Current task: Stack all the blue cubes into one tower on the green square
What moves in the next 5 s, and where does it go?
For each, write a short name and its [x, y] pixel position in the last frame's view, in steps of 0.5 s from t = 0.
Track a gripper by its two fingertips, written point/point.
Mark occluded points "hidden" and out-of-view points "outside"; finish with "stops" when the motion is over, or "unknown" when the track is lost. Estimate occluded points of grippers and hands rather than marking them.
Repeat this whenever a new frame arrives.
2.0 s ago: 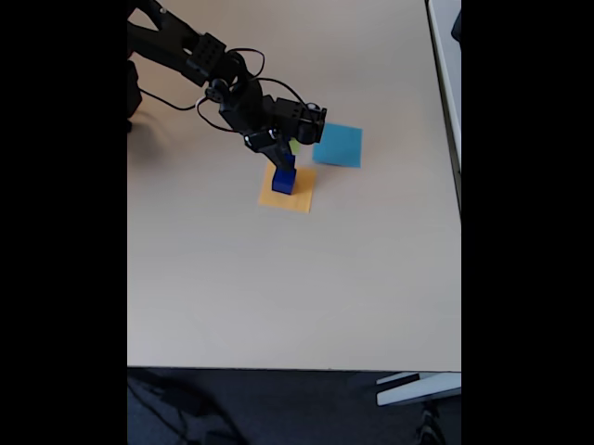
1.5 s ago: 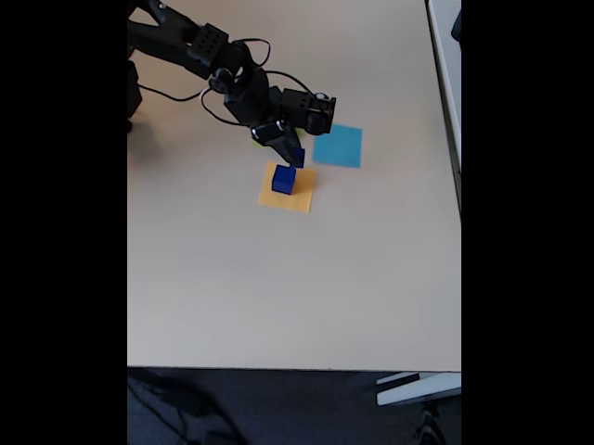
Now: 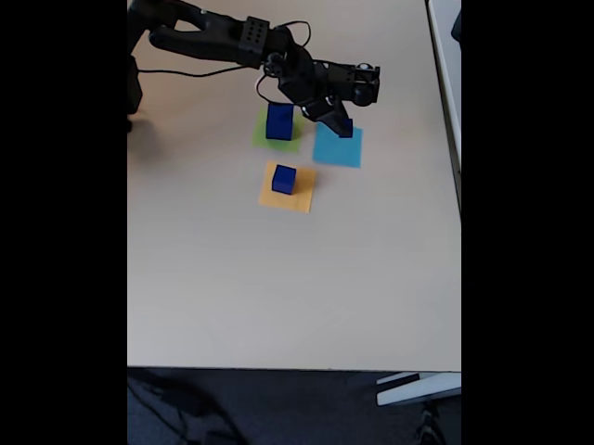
small blue cube: [345, 128] [343, 132] [341, 136] [340, 138] stops
gripper: [351, 123]/[351, 131] [352, 125]/[351, 133] [349, 131]/[348, 139] [344, 133]/[343, 140] [343, 134]/[342, 152] [355, 103]/[356, 122] [325, 85]/[323, 101] [320, 94]/[318, 108] [297, 95]/[295, 108] [295, 101]/[293, 115] [294, 106]/[290, 123]

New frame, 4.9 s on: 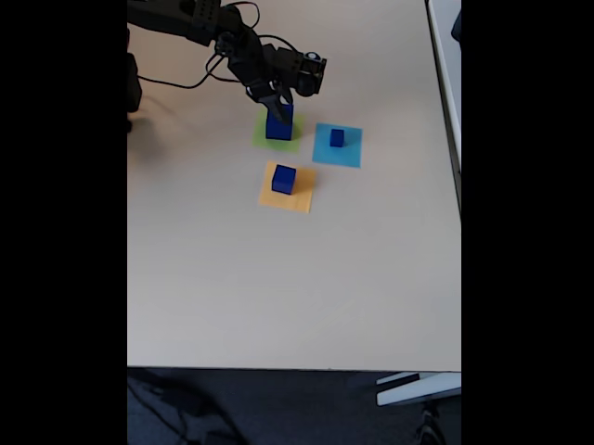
gripper: [295, 106]/[292, 123] [285, 108]/[282, 122] [283, 110]/[281, 120] [281, 111]/[279, 117] [284, 112]/[282, 119] [286, 112]/[284, 122] [289, 109]/[286, 120] [292, 107]/[290, 118] [292, 108]/[289, 119] [287, 111]/[285, 121] [285, 112]/[283, 119]

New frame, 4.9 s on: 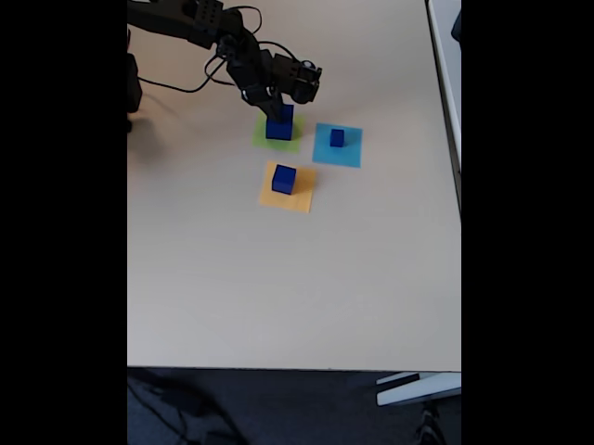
tiny blue cube: [279, 111] [279, 111] [314, 113] [322, 123] [330, 133] [337, 127] [341, 125] [339, 130] stops
gripper: [285, 112]/[283, 120] [285, 111]/[285, 114] [319, 112]/[319, 115] [341, 126]/[341, 129] [337, 135]/[336, 137] [346, 123]/[345, 125] [347, 124]/[347, 127] [344, 127]/[344, 129] [342, 131]/[342, 133] [342, 131]/[342, 134] [344, 131]/[343, 144]

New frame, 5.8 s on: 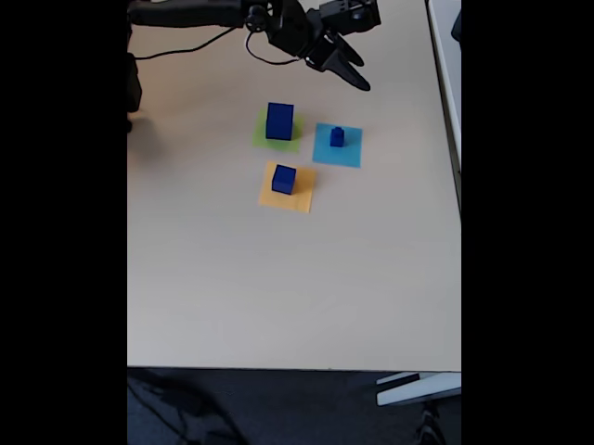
gripper: [366, 68]/[371, 91] [327, 117]/[326, 146] [313, 125]/[308, 162] [308, 133]/[305, 171] [293, 141]/[288, 183] [303, 152]/[300, 192] [292, 163]/[290, 202] [289, 170]/[287, 208] [289, 174]/[287, 200] [289, 174]/[288, 197] [289, 174]/[288, 191]

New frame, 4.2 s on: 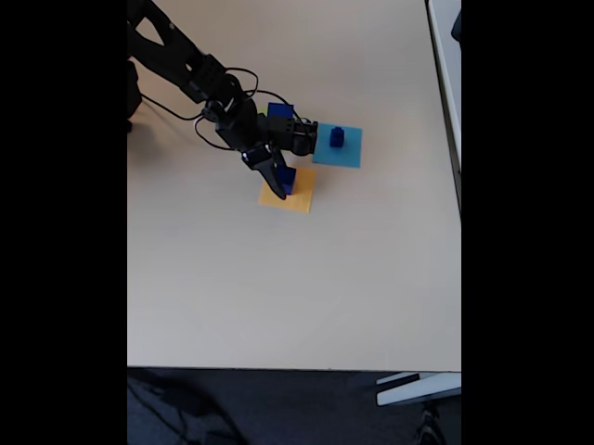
medium blue cube: [284, 180] [284, 180] [285, 175] [296, 158] [312, 109] [300, 94] [291, 99] [285, 104] [282, 105] stops
gripper: [289, 174]/[287, 199] [289, 174]/[288, 195] [288, 173]/[288, 187] [293, 161]/[294, 174] [320, 106]/[321, 119] [304, 90]/[302, 103] [293, 105]/[292, 118] [285, 104]/[284, 117] [283, 105]/[282, 118] stops

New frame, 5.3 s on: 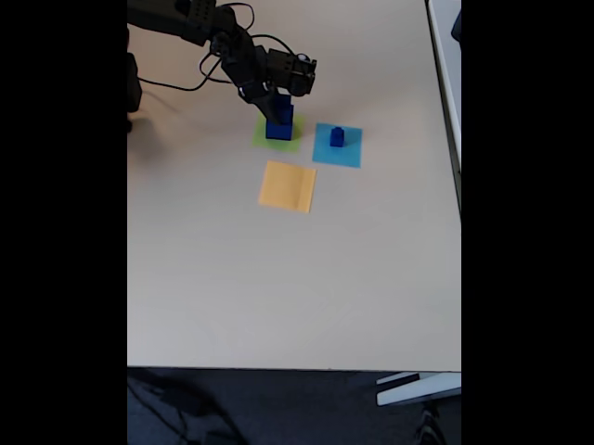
gripper: [282, 108]/[281, 121] [282, 108]/[281, 121] [285, 107]/[283, 120] [285, 105]/[283, 118] [288, 104]/[287, 117] [285, 106]/[283, 119] [283, 108]/[282, 122] [287, 103]/[286, 122] [320, 83]/[322, 110] [345, 97]/[349, 119] [345, 107]/[349, 126]

